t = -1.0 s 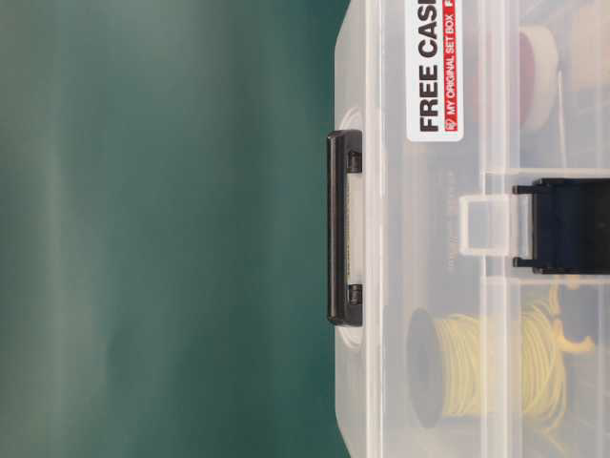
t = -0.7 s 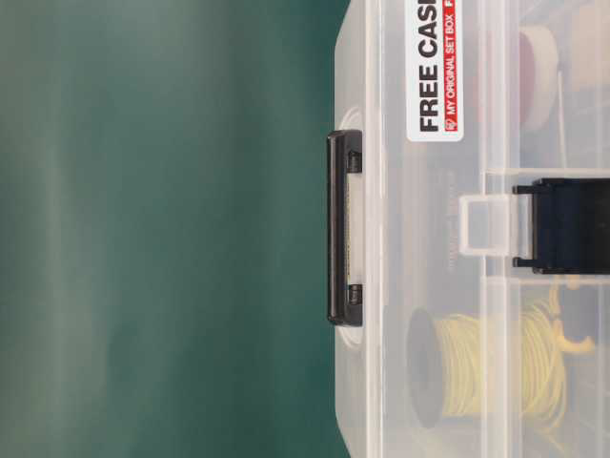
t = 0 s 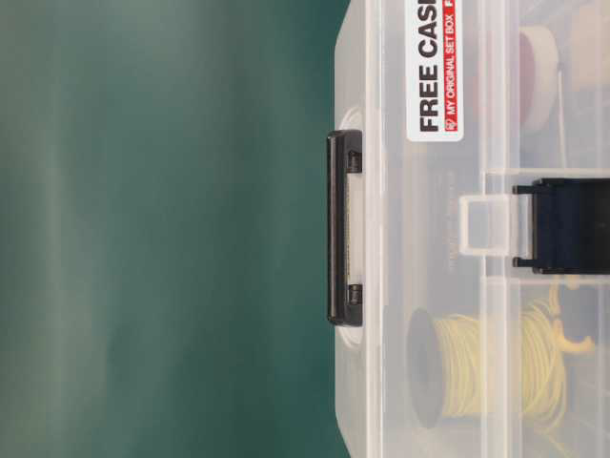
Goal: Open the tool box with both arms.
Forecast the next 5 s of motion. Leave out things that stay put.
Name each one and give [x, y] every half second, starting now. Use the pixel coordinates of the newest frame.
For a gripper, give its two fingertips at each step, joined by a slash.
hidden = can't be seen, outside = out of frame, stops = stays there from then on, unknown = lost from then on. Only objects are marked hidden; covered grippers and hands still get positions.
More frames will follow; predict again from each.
translucent plastic toolbox lid: [417, 227] [418, 227] [418, 223] [416, 224] [389, 224] [347, 224] [331, 225] [311, 226] [299, 227] [299, 226] [304, 230]
right gripper: outside outside outside outside outside outside outside outside outside [266, 25]/[278, 22] [272, 42]/[286, 38]

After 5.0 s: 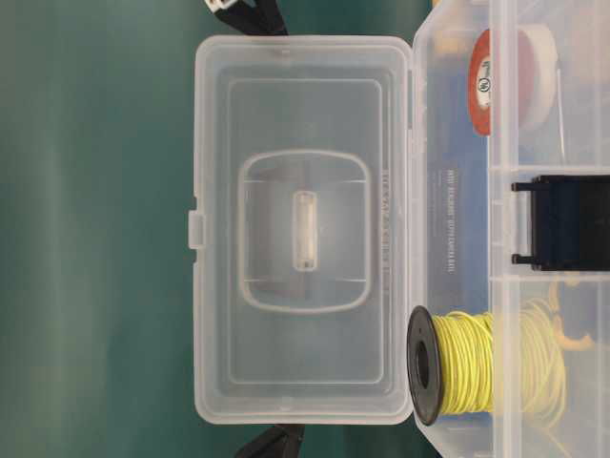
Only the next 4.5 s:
translucent plastic toolbox lid: [303, 230] [310, 231] [339, 231] stops
left gripper: [287, 418]/[300, 420] [294, 413]/[309, 416] [302, 445]/[313, 450] [296, 453]/[305, 456] outside outside outside outside outside outside
right gripper: [272, 42]/[285, 38] [281, 49]/[295, 44] [281, 23]/[289, 17] [281, 12]/[290, 6] [278, 37]/[301, 27] [282, 17]/[296, 10] outside outside outside outside

